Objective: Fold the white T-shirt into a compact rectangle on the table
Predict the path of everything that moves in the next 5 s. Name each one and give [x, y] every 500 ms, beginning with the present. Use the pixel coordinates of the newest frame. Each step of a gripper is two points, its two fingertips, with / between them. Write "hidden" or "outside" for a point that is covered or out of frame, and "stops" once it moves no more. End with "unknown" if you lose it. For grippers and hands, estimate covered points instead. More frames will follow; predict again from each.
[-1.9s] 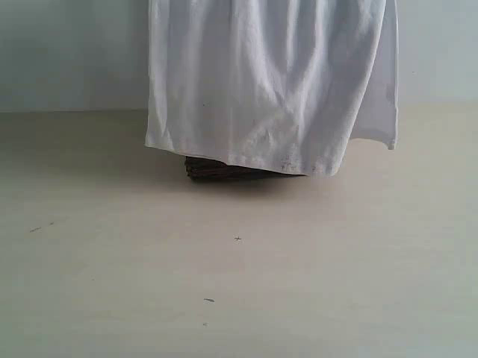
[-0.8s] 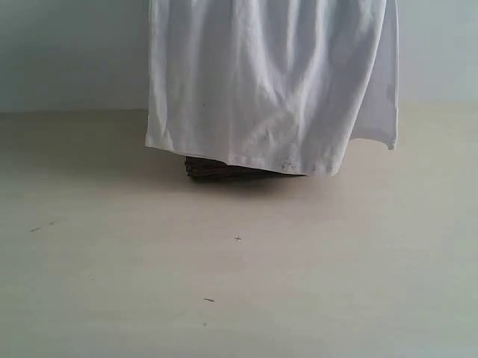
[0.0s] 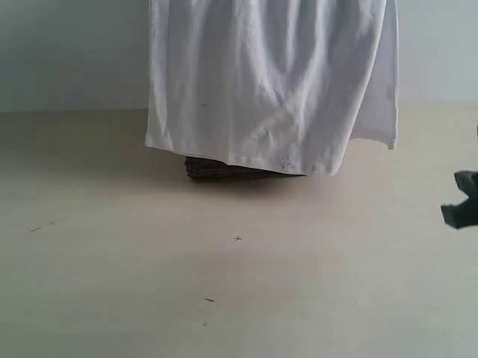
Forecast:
white T-shirt with red lettering: [267, 79] [267, 79] [267, 79] [266, 79] [268, 75] [309, 62] [403, 41] hidden [362, 172] [366, 167] [370, 162]
dark brown wicker basket: [264, 84] [264, 84] [264, 84] [264, 84] [264, 84] [275, 88] [301, 100] [306, 103] [306, 103] [320, 98] [334, 93]
robot's right gripper: [455, 169]/outside [392, 123]/[392, 122] [348, 71]/[381, 37] [361, 59]/[406, 39] [344, 23]/[372, 11] outside outside outside outside outside outside

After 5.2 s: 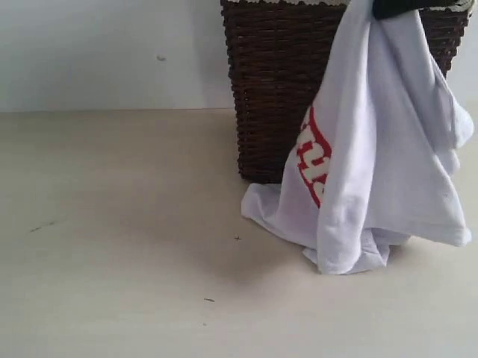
white T-shirt with red lettering: [372, 160] [258, 160] [254, 216] [317, 292] [322, 288] [320, 289] [320, 289] [320, 289] [315, 278] [308, 275] [300, 273]
robot's right gripper: outside outside [332, 9]/[333, 5] [426, 209]/[423, 192] [415, 183]/[431, 138] outside outside/[405, 289] outside/[386, 310] [377, 299]/[376, 297] [340, 238]/[345, 215] [342, 189]/[357, 149]

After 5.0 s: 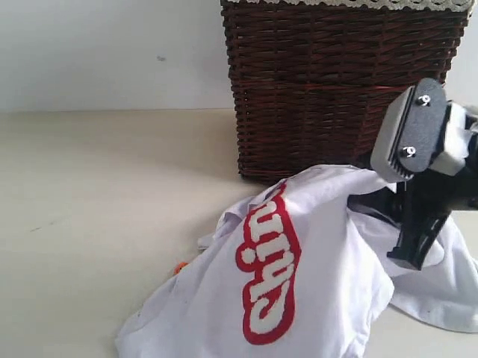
robot's right gripper: [342, 189]/[357, 149] [430, 350]/[417, 292] [477, 323]/outside [457, 306]/[471, 274] [459, 312]/outside outside [438, 310]/[436, 266] [437, 283]/[437, 282] [430, 337]/[424, 311] [346, 243]/[346, 242] [344, 195]/[346, 192]

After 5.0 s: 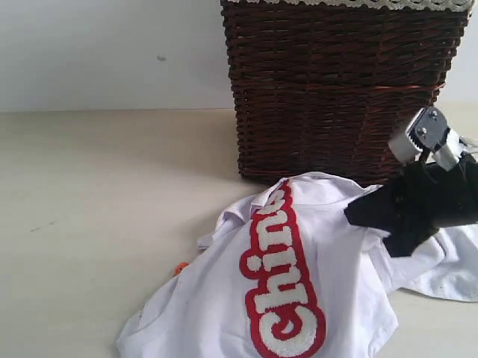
white T-shirt with red lettering: [296, 271] [296, 271] [296, 271] [289, 274] [277, 277] [266, 281] [261, 282] [268, 281] [298, 275] [312, 274] [312, 274]
robot's right gripper: [344, 195]/[346, 192] [395, 323]/[385, 286] [317, 312]/[318, 306] [269, 330]/[270, 325] [243, 317]/[242, 299] [408, 305]/[402, 269] [390, 309]/[389, 288] [400, 280]/[400, 279] [462, 206]/[462, 206] [474, 172]/outside [408, 208]/[416, 182]

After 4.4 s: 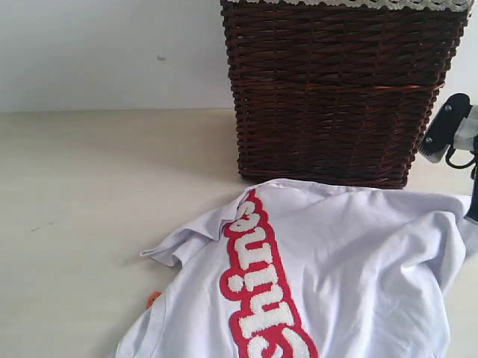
white T-shirt with red lettering: [312, 274] [312, 274] [312, 274] [285, 279] [259, 281] [254, 282] [254, 282] [255, 282] [278, 285] [282, 286] [284, 286]
robot's right gripper: outside [429, 160]/[448, 136] [362, 274]/[362, 273] [292, 322]/[292, 322] [269, 274]/[272, 251] [459, 308]/[430, 267] [442, 311]/[420, 272] [416, 271]/[415, 269] outside outside outside

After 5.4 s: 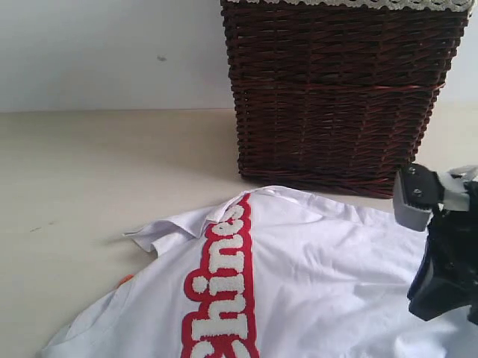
white T-shirt with red lettering: [284, 286] [284, 286] [284, 286] [284, 286] [284, 286] [284, 286] [301, 282] [315, 279] [323, 279] stops
robot's right gripper: [420, 296]/[417, 280] [451, 342]/[451, 342] [430, 308]/[430, 307] outside [472, 213]/outside [476, 226]/outside outside outside outside outside outside

